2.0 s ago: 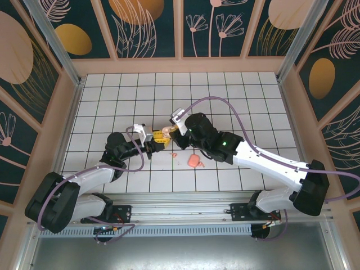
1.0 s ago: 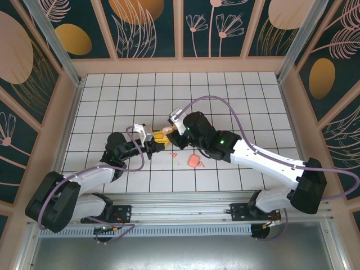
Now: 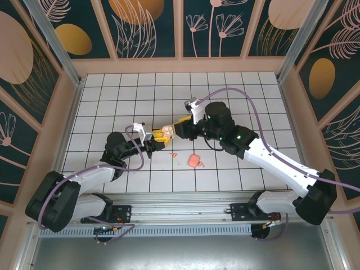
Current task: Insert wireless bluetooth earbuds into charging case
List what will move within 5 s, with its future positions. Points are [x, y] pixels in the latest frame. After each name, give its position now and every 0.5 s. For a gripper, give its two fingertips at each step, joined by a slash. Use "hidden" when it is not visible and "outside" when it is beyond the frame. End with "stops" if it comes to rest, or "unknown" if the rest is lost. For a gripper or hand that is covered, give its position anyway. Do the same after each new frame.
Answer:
robot's right gripper: [173, 126]/[178, 121] [173, 126]/[178, 124] [171, 127]/[175, 126] [169, 128]/[174, 127] [170, 128]/[172, 127] [174, 125]/[176, 124] stops

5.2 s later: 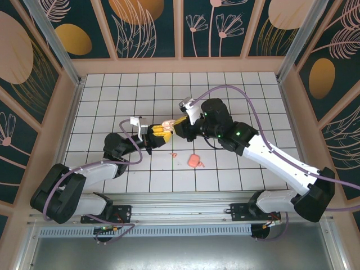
pale pink charging case: [168, 126] [169, 125] [168, 124] [156, 121] [139, 119] [132, 120] [131, 120] [130, 119] [134, 121] [137, 122] [156, 118]
pale pink earbud: [169, 127] [170, 126] [169, 125] [159, 122] [141, 120] [135, 120] [133, 120] [133, 119] [136, 121] [139, 122] [158, 119]
robot's left gripper: [170, 129]/[170, 132] [170, 129]/[171, 131] [170, 128]/[171, 131] [156, 122]/[157, 124] [136, 123]/[138, 124] [132, 123]/[134, 123] [132, 123]/[134, 123] [132, 122]/[134, 122] [132, 122]/[134, 123] [138, 125]/[140, 126] [160, 120]/[161, 121]
robot's right gripper: [172, 126]/[175, 124] [172, 128]/[175, 124] [180, 125]/[185, 119] [184, 128]/[191, 127] [170, 125]/[175, 125] [162, 128]/[167, 127] [162, 133]/[168, 132] [162, 132]/[167, 131] [163, 131]/[167, 130] [167, 127]/[170, 127] [174, 108]/[177, 108]

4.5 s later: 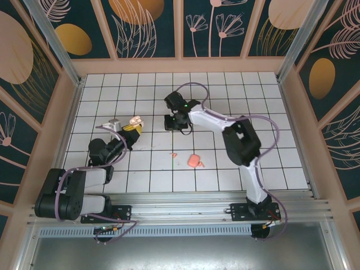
pale pink charging case: [137, 122] [156, 118] [168, 115] [168, 115] [166, 113] [166, 112] [167, 112] [167, 113] stops
pale pink earbud: [139, 122] [158, 119] [169, 117] hidden hidden hidden hidden hidden hidden hidden hidden
robot's left gripper: [137, 125]/[139, 125] [159, 120]/[161, 121] [170, 118]/[171, 120] [169, 116]/[171, 118] [169, 115]/[170, 117] [168, 114]/[170, 116] [168, 115]/[170, 117] [168, 115]/[170, 118] [168, 116]/[170, 118] [168, 117]/[170, 119] [168, 118]/[170, 121]
robot's right gripper: [167, 128]/[170, 127] [174, 108]/[177, 108] [168, 102]/[171, 101] [165, 107]/[168, 106] [164, 110]/[167, 108] [164, 110]/[166, 109] [164, 111]/[167, 110] [165, 112]/[168, 110] [166, 112]/[169, 111] [168, 113]/[170, 112] [167, 116]/[170, 114]

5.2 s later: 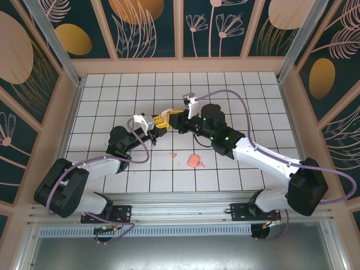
pale pink charging case: [168, 115] [169, 116] [170, 117] [170, 117] [170, 118] [170, 118] [169, 117] [169, 116] [171, 118] [174, 120] [181, 121]
robot's left gripper: [168, 118]/[170, 121] [169, 118]/[171, 121] [170, 120]/[171, 122] [170, 120]/[172, 123] [170, 120]/[172, 123] [170, 120]/[171, 122] [170, 119]/[171, 122] [169, 119]/[171, 121] [171, 120]/[173, 123] [175, 122]/[176, 125] [175, 122]/[176, 125]
robot's right gripper: [167, 115]/[169, 114] [165, 116]/[168, 114] [167, 118]/[170, 116] [167, 119]/[171, 116] [166, 119]/[172, 116] [166, 119]/[172, 115] [165, 118]/[171, 114] [164, 117]/[171, 113] [173, 112]/[179, 107] [171, 115]/[176, 110] [177, 121]/[180, 115]

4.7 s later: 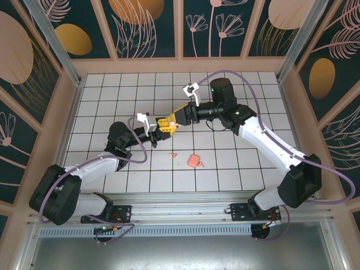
pale pink charging case: [175, 120] [186, 121] [197, 122] [208, 123] [206, 125] [205, 126] [205, 127] hidden hidden hidden hidden
robot's left gripper: [175, 123]/[176, 126] [175, 118]/[177, 120] [186, 112]/[188, 112] [208, 123]/[210, 122] [209, 123]/[211, 122] [207, 127]/[210, 125] [204, 126]/[210, 123] [191, 118]/[200, 116] [160, 144]/[170, 142] [145, 154]/[154, 149] [141, 158]/[148, 152]
robot's right gripper: [171, 118]/[174, 113] [188, 113]/[194, 110] [219, 114]/[226, 120] [222, 112]/[229, 117] [224, 111]/[231, 116] [224, 111]/[231, 117] [224, 111]/[231, 117] [223, 113]/[231, 119] [201, 132]/[211, 134] [188, 159]/[198, 154] [190, 166]/[198, 156]

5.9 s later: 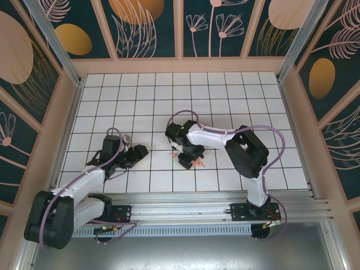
coral charging case: [193, 161] [194, 161] [194, 161] [179, 148] [164, 136] [150, 124] [150, 122] [150, 121] [154, 122] [157, 123] [157, 122]
robot's left gripper: [141, 156]/[148, 151] [141, 154]/[147, 149] [141, 153]/[147, 148] [136, 129]/[143, 131] [141, 126]/[148, 133] [142, 122]/[150, 130] [144, 121]/[149, 125] [147, 120]/[149, 122] [152, 121]/[154, 123] stops
robot's right gripper: [189, 166]/[196, 157] [189, 166]/[196, 157] [189, 166]/[196, 158] [174, 132]/[184, 129] [155, 120]/[162, 123] [145, 121]/[152, 125] [143, 124]/[149, 127] [145, 122]/[154, 124] [162, 119]/[170, 113] [170, 125]/[172, 111] [164, 130]/[162, 119]

